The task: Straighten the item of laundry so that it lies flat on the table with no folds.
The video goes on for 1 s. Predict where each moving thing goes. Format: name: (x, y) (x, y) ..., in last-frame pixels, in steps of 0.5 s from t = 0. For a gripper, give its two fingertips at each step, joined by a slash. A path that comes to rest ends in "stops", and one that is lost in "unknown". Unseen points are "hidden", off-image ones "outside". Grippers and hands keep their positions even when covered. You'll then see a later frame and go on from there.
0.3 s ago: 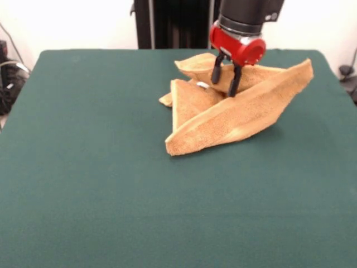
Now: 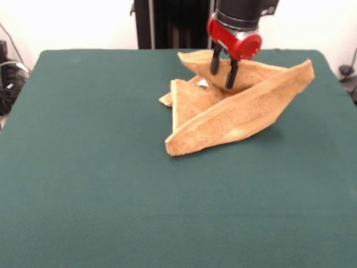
orange towel: (233, 103) (239, 100) (247, 122)
robot gripper: (213, 74)/(229, 88) (221, 57)/(234, 74) (238, 58)/(249, 74)

